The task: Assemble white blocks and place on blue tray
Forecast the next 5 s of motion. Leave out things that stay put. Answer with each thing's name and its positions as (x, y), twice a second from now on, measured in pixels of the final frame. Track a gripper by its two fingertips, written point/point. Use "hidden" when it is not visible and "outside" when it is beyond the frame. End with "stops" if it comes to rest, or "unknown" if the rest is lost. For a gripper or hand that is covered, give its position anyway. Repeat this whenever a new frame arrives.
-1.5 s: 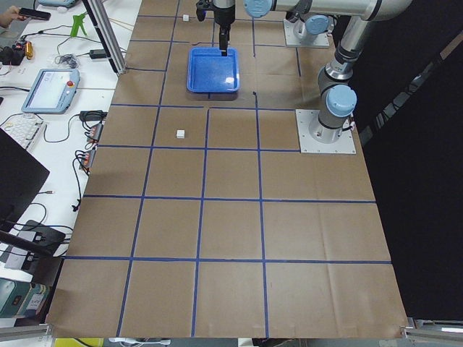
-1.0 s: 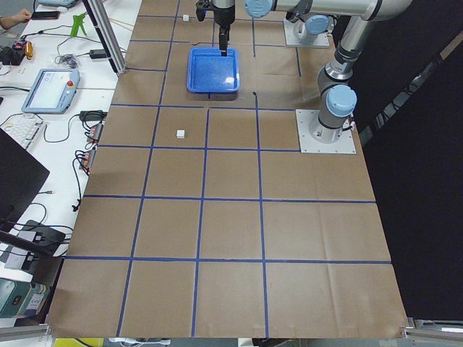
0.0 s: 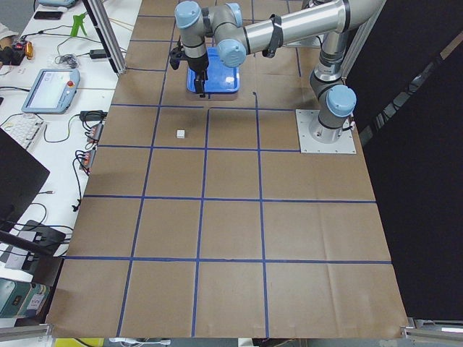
white block: (181, 134) (181, 134) (181, 134) (181, 134) (182, 124) (184, 114) (198, 87) (207, 75) (211, 73) stops
robot's left gripper: (206, 94)/(208, 79) (189, 124)/(193, 109) (180, 140)/(184, 125) (180, 142)/(184, 129) (182, 139)/(183, 133) (183, 122)/(186, 116) (195, 92)/(199, 88) (206, 77)/(212, 75) (210, 73)/(216, 72) (212, 76)/(218, 76) (209, 76)/(223, 75)
robot's right gripper: outside outside outside outside outside (188, 1)/(173, 1) (192, 17)/(178, 16) (194, 23)/(180, 22) (192, 23)/(180, 23) (190, 23)/(181, 23) (187, 24)/(182, 24)

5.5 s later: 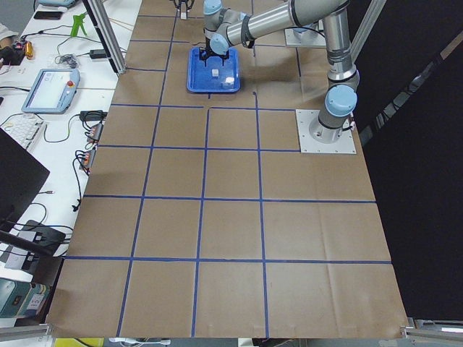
white block: (184, 16) (184, 6) (196, 14) (205, 26) (210, 47) (211, 54) (213, 59) stops
robot's left gripper: (206, 66)/(222, 65) (211, 48)/(228, 46) (225, 34)/(243, 28) (224, 39)/(239, 29) (219, 40)/(224, 26) (226, 39)/(226, 25) (228, 41)/(228, 27) stops
robot's right gripper: (186, 20)/(181, 20) (189, 11)/(183, 11) (200, 16)/(194, 16) (209, 37)/(203, 37) (214, 55)/(208, 55) (216, 62)/(210, 61) stops

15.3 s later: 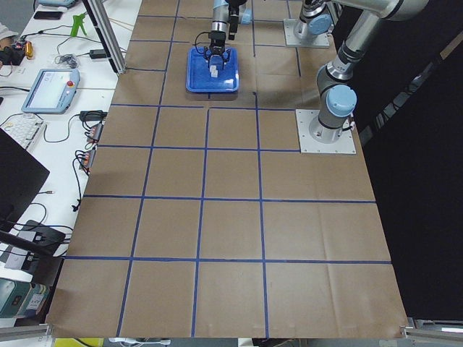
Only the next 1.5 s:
robot's right gripper: (222, 73)/(209, 71) (223, 72)/(208, 70) (220, 68)/(205, 66) (216, 61)/(201, 59)

